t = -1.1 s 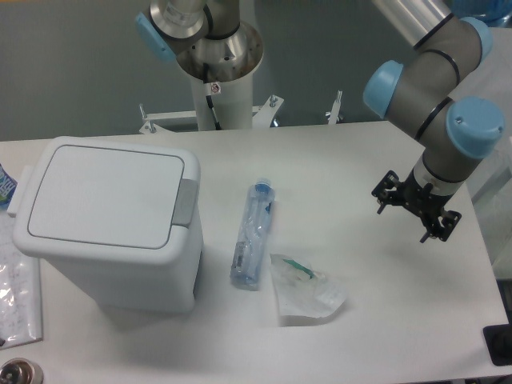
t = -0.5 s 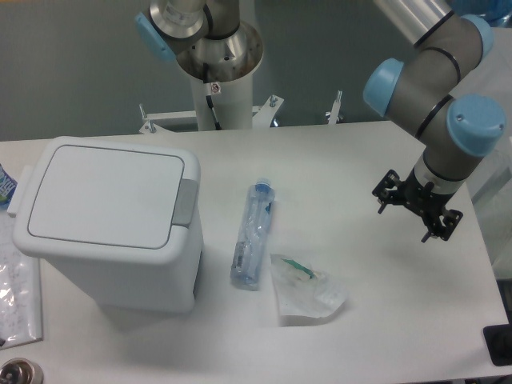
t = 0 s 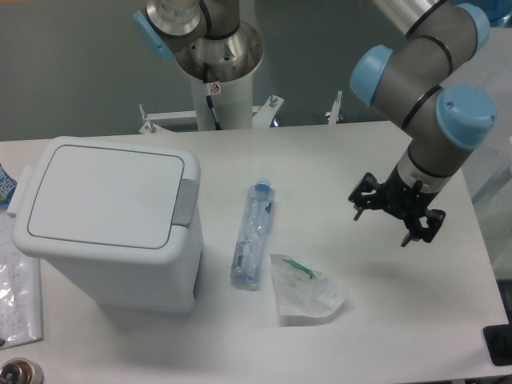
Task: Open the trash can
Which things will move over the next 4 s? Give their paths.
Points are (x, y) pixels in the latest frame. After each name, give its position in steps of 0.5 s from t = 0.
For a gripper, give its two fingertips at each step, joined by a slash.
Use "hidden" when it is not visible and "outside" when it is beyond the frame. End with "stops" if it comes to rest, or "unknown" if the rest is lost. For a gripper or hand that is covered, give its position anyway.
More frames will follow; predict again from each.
white trash can lid: (106, 196) (106, 196) (106, 196) (106, 196) (85, 184) (37, 158) stops
gripper: (404, 240)/(360, 217) (358, 257)/(309, 236) (306, 262)/(253, 237) (262, 240)/(209, 212) (245, 231)/(193, 203) (243, 235)/(192, 207) (245, 236)/(193, 207) (302, 258)/(247, 233) (390, 264)/(340, 241)

